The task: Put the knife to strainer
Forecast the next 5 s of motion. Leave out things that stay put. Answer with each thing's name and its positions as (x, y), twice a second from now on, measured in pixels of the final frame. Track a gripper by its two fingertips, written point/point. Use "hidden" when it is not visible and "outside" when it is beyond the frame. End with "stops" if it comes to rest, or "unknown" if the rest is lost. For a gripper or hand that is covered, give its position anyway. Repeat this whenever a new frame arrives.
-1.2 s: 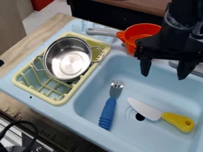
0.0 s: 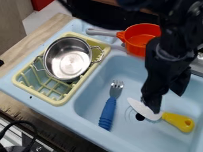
toy knife with yellow handle: (161, 115) (161, 115) (161, 115) (161, 114) (163, 110) (165, 103) (158, 94) (125, 84) (90, 75) (64, 72) (46, 70)
black robot gripper: (157, 113)/(180, 96) (165, 122)/(182, 102) (170, 128)/(181, 108) (169, 129)/(177, 113) (173, 122)/(179, 110) (176, 115)/(182, 103) (169, 107)/(175, 95) (136, 96)/(142, 84) (99, 86)/(106, 75) (70, 83)/(79, 72) (52, 79)/(61, 69)

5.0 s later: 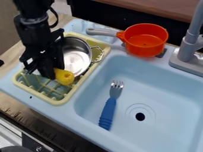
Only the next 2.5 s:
toy knife with yellow handle: (46, 70) (43, 73) (39, 79) (38, 81) stops
black robot gripper: (52, 79)/(61, 69) (48, 83)/(60, 72) (44, 91)/(62, 75) (52, 90)/(75, 74) (68, 85)/(93, 70) (89, 78)/(122, 73)

